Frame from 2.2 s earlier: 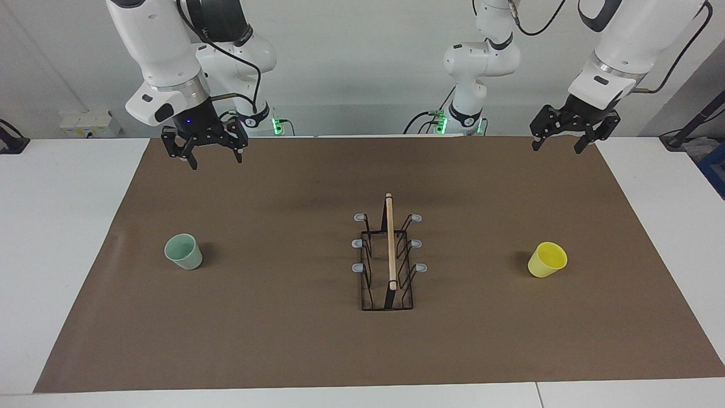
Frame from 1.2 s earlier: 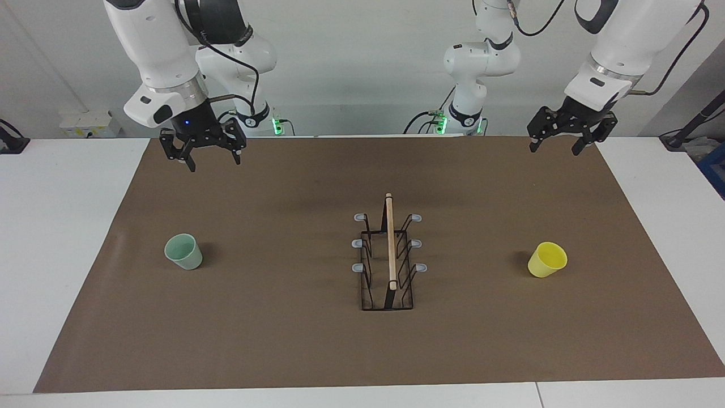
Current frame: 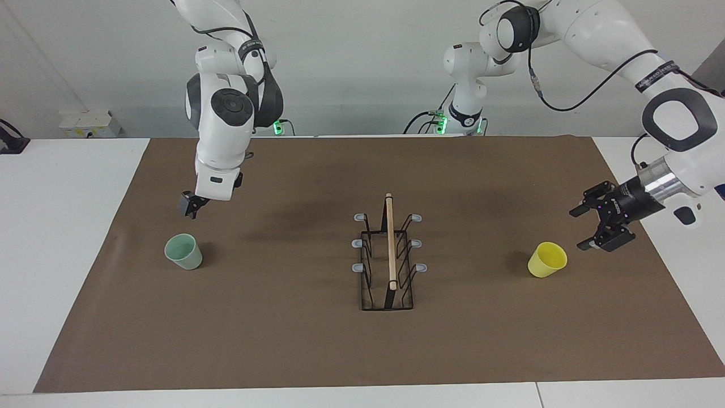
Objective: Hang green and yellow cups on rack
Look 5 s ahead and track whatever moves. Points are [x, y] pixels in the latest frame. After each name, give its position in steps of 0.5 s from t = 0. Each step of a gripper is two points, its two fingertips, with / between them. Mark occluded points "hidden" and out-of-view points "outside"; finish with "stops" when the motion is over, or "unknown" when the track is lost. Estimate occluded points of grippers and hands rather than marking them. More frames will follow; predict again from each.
yellow cup: [547, 260] [547, 260] [547, 260] [547, 260] [547, 260] [547, 260] [547, 261] [546, 262] [544, 267] [554, 266] [566, 267]
robot's left gripper: [582, 244]/[575, 214] [600, 277]/[579, 244] [613, 281]/[589, 250] [597, 275]/[578, 245] [586, 269]/[563, 243] [574, 272]/[548, 248] [568, 276]/[541, 253] [560, 281]/[532, 259] [551, 286]/[526, 268] [558, 288]/[538, 272] [578, 288]/[558, 272]
robot's right gripper: [192, 215]/[223, 198] [183, 213]/[208, 194] [200, 228]/[212, 204] [219, 244]/[219, 219] [209, 255]/[207, 231] [206, 259]/[203, 236] [194, 266]/[189, 243] [191, 268]/[185, 245] [183, 272]/[176, 251] stops

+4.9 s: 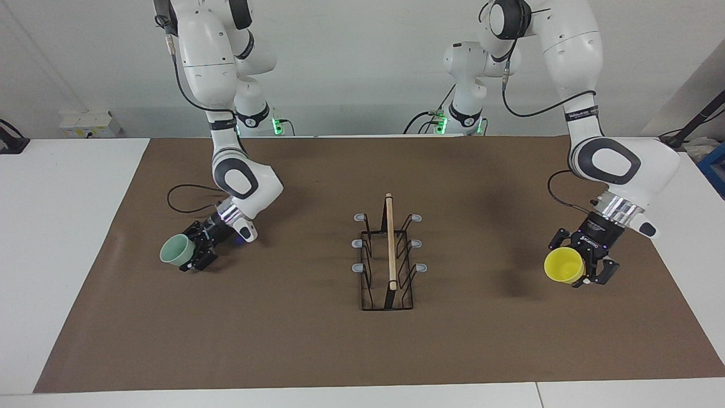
green cup: [179, 250] [181, 245] [200, 235] [248, 209] [277, 190] [285, 176] [270, 168] [252, 158] [271, 163] [314, 177] [340, 191]
yellow cup: [565, 265] [572, 276] [552, 277] [513, 256] [475, 244] [438, 229] [420, 230] [411, 229] stops
robot's left gripper: [576, 288]/[555, 272] [588, 300]/[575, 283] [555, 301]/[559, 286] [510, 276]/[527, 267] [465, 263]/[486, 255] [424, 241]/[445, 236] [409, 231]/[434, 225] [406, 228]/[437, 221] [435, 236]/[469, 228] [466, 226]/[503, 222] [523, 189]/[563, 190]
robot's right gripper: [180, 271]/[175, 256] [180, 265]/[181, 250] [197, 254]/[204, 240] [244, 228]/[257, 215] [263, 208]/[279, 196] [280, 199]/[292, 181] [278, 194]/[288, 174] [258, 173]/[268, 152] [268, 168]/[278, 147] [321, 193]/[330, 171] [349, 202]/[359, 180]

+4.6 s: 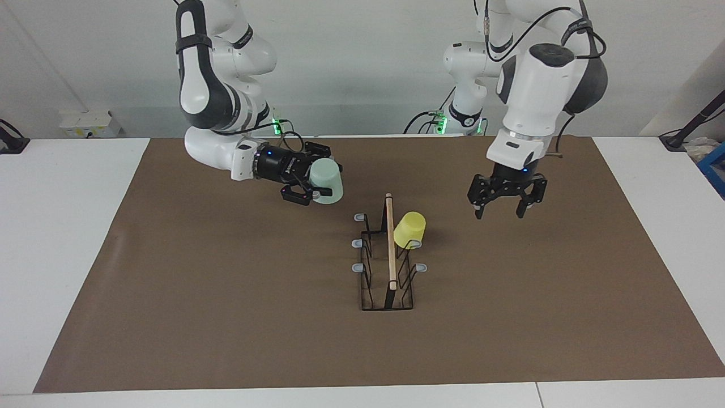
green cup: [326, 181] [346, 195] [355, 208] [364, 208] [367, 208] [365, 213] [364, 220] stops
robot's left gripper: [482, 216]/[520, 215] [533, 178]/[574, 180] [551, 160]/[591, 164] [553, 158]/[593, 161] stops
robot's right gripper: [335, 193]/[345, 170] [354, 208]/[365, 186] [364, 221]/[374, 200] [362, 223]/[372, 203] [373, 219]/[384, 199] [370, 228]/[380, 209] [369, 229]/[380, 209] [364, 232]/[380, 204] [356, 223]/[375, 196] [352, 209]/[367, 180] [307, 206]/[319, 178]

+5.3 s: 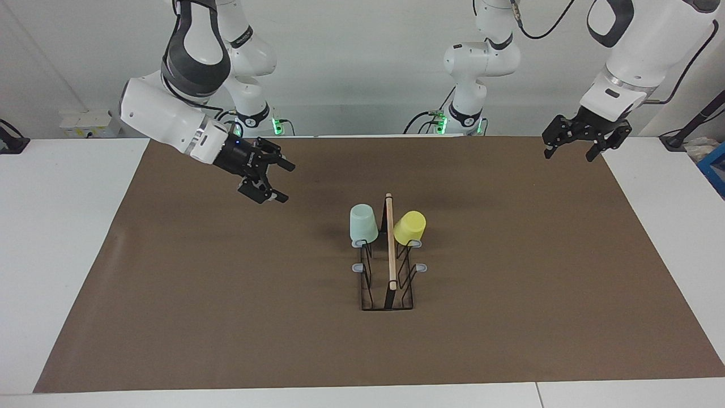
robot's right gripper: [287, 199]/[294, 171] [259, 188]/[260, 158] [228, 185]/[237, 154] [209, 181]/[230, 151] [213, 170]/[243, 148] [187, 180]/[223, 163] [192, 178]/[231, 169] [198, 176]/[237, 170] [191, 178]/[231, 172] stops

